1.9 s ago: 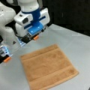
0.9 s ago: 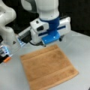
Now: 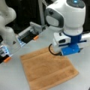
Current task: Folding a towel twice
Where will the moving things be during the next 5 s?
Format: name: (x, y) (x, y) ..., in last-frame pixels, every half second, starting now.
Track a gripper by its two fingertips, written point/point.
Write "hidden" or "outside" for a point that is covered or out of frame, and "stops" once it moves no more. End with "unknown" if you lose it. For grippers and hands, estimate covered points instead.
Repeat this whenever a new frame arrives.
gripper: (63, 55)/(77, 52) (68, 59)/(83, 58) (72, 66)/(86, 66) (70, 67)/(84, 69) (68, 69)/(81, 71) (69, 71)/(82, 74) (70, 71)/(83, 73) (69, 71)/(82, 73) (68, 70)/(80, 72) (68, 71)/(80, 73) (68, 72)/(81, 73)

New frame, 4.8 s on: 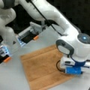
orange-brown towel: (47, 68) (47, 68) (46, 68) (46, 68) (46, 68) (46, 67) (46, 67) (45, 66) (44, 64) (43, 62) (43, 60)
gripper: (68, 71)/(81, 73) (68, 72)/(81, 74) (70, 73)/(78, 74) (72, 73)/(73, 73) (71, 73)/(73, 73) (71, 69)/(72, 69) (71, 67)/(72, 67) (69, 63)/(70, 63) (62, 55)/(63, 55) (58, 52)/(59, 53) (58, 51)/(60, 52)

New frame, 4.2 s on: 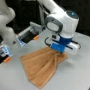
orange-brown towel: (43, 63) (43, 62) (44, 60) (43, 58) (43, 57) (43, 57) (43, 56) (43, 56) stops
gripper: (59, 53)/(60, 53) (58, 52)/(59, 52) (59, 50)/(60, 50) (60, 46)/(60, 47) (57, 46)/(58, 47) (56, 44)/(56, 45) (55, 42)/(55, 43) (54, 43)/(55, 44) (51, 44)/(57, 46) (50, 42)/(59, 45) (50, 36)/(59, 40)

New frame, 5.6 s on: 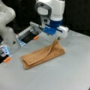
gripper: (49, 35)/(58, 40) (55, 41)/(66, 45) (63, 44)/(75, 46) (64, 45)/(76, 48) (64, 47)/(76, 50) (63, 48)/(74, 50) (60, 48)/(71, 51) (59, 51)/(69, 54) (59, 52)/(69, 55) (59, 51)/(69, 54) (59, 51)/(69, 54)

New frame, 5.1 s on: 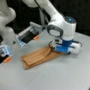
orange-brown towel: (43, 56) (43, 56) (43, 56) (42, 56) (42, 56) (41, 57) (39, 58) (38, 59) (36, 59) (35, 59) (33, 59)
gripper: (59, 51)/(69, 54) (61, 53)/(65, 53) (62, 53)/(63, 53) (62, 51)/(63, 51) (61, 46)/(62, 46) (55, 42)/(56, 42) (49, 44)/(50, 44) (43, 49)/(44, 49) (34, 53)/(35, 52) (30, 55)/(31, 55) (25, 61)/(26, 60)

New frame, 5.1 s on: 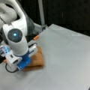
orange-brown towel: (32, 58) (31, 58) (30, 59) (30, 59) (31, 59) (31, 58) (32, 58) stops
gripper: (24, 62)/(25, 61) (22, 64)/(23, 63) (22, 66)/(23, 65) (22, 67)/(23, 66) (22, 66)/(23, 66) (20, 68)/(26, 64) (18, 69)/(28, 63) (16, 67)/(27, 61) (16, 64)/(26, 58) (15, 62)/(25, 56) (14, 58)/(25, 51)

